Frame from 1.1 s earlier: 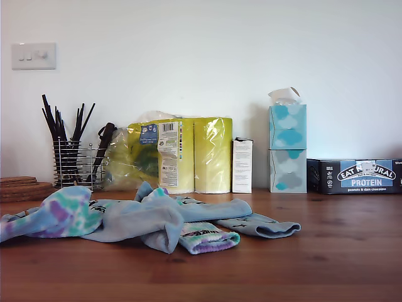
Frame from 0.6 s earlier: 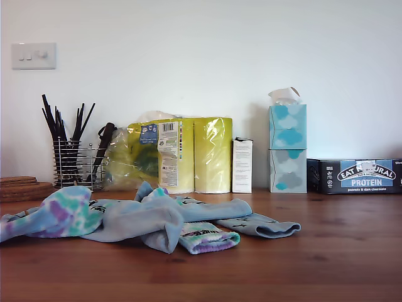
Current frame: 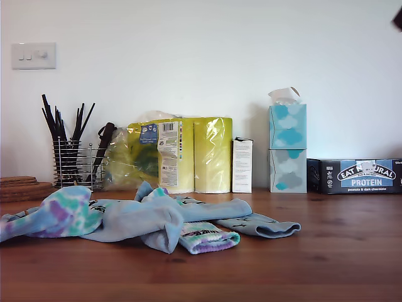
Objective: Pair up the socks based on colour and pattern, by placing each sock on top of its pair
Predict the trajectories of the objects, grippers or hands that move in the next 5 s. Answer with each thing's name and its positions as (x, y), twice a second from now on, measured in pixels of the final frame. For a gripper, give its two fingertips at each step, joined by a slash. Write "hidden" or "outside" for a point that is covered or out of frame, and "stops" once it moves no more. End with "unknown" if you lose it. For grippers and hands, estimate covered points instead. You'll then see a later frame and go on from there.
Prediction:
blue sock with bird pattern: (244, 220) (244, 220) (244, 220) (244, 220) (244, 220) (258, 233) (267, 257) (263, 270) stops
plain light blue sock: (196, 206) (196, 206) (196, 206) (196, 206) (197, 207) (201, 212) (203, 218) (205, 221) stops
purple and green tie-dye sock: (197, 230) (197, 230) (197, 230) (197, 230) (197, 230) (194, 233) (190, 236) stops
crumpled light blue sock: (139, 224) (139, 224) (139, 224) (139, 224) (139, 224) (138, 224) (134, 226) (131, 227) stops
left gripper: outside (73, 99)/(80, 93) (76, 104)/(82, 98) (77, 106)/(83, 99) (76, 106)/(82, 99) (76, 106)/(82, 99) (73, 109)/(80, 102) (70, 112)/(77, 105) (74, 109)/(81, 102) (104, 118)/(110, 112) (116, 132)/(122, 126)
right gripper: outside (295, 116)/(301, 121) (260, 161)/(265, 166) (249, 208)/(254, 212) (253, 227)/(262, 229) (261, 248)/(272, 249) (253, 282)/(271, 283) (240, 273)/(263, 276) (242, 201)/(262, 211) (249, 188)/(263, 194) (249, 199)/(261, 203)

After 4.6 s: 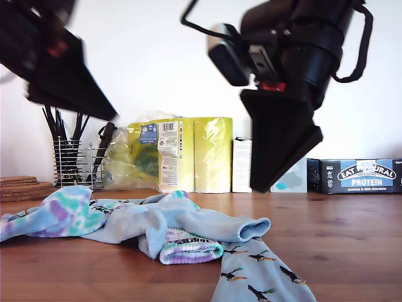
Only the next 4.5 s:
blue sock with bird pattern: (263, 269) (263, 269) (263, 269) (264, 267) (265, 263) (267, 258) stops
left gripper: (111, 121)/(117, 115) (117, 135)/(123, 129) (124, 149)/(129, 142) (126, 155)/(131, 149) (124, 156)/(130, 150) (123, 157)/(129, 151) (131, 145)/(136, 139) (144, 135)/(148, 129) (152, 171)/(157, 166) (160, 206)/(165, 202)
right gripper: (251, 188)/(264, 193) (249, 202)/(260, 206) (247, 216)/(256, 218) (248, 216)/(256, 218) (251, 206)/(258, 209) (254, 196)/(260, 199) (258, 165)/(264, 169) (261, 128)/(267, 133) outside outside

